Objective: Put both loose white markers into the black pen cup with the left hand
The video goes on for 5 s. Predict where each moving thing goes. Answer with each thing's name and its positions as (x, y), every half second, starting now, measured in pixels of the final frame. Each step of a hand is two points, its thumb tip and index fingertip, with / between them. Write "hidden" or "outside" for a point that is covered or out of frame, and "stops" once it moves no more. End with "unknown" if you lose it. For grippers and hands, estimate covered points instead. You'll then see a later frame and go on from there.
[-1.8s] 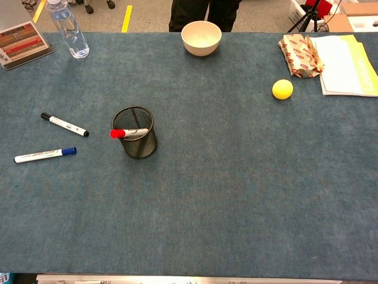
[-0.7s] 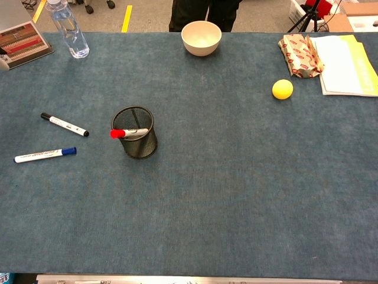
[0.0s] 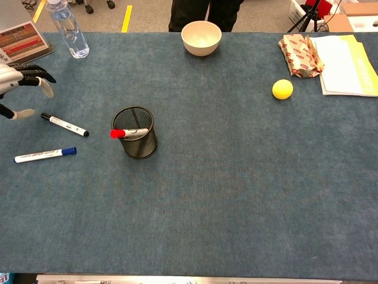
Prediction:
white marker with black cap: (65, 124) (65, 124) (65, 124) (65, 124) (64, 125) (64, 126) (64, 125) (60, 116) (58, 102) (74, 93) (106, 89)
left robot hand: (34, 111)/(53, 97) (49, 121)/(66, 109) (57, 128)/(72, 118) (62, 131)/(74, 122) (66, 133)/(76, 125) (69, 133)/(76, 127) (69, 132)/(76, 126) (64, 120)/(69, 114) (60, 103)/(65, 96) (74, 93)/(80, 85) (106, 88)/(113, 79)

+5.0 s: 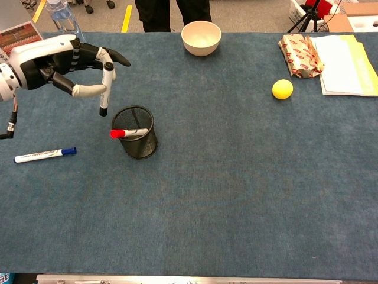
white marker with black cap: (106, 89) (128, 91) (134, 107) (139, 119) stops
left robot hand: (106, 88)/(113, 79) (128, 90)/(135, 80) (110, 94)/(122, 80) (79, 95)/(91, 83) (33, 111)/(44, 99) (25, 134)/(35, 123) (45, 150)/(55, 140) (56, 156)/(65, 146) (58, 157)/(67, 148) (61, 157)/(68, 149) (62, 158)/(67, 151)

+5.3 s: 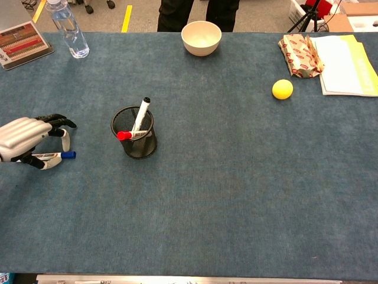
white marker with blue cap: (45, 157) (44, 153) (43, 147) (43, 117) (55, 88) (94, 91) (125, 97) (132, 101) (130, 111) (139, 124) (139, 124)
left robot hand: (61, 158)/(66, 151) (60, 156)/(65, 149) (58, 152)/(63, 144) (45, 115)/(49, 104) (51, 79)/(58, 69) (92, 82)/(98, 72) (126, 88)/(130, 76) (134, 93)/(138, 81) (109, 97)/(116, 79) (62, 97)/(77, 63) outside

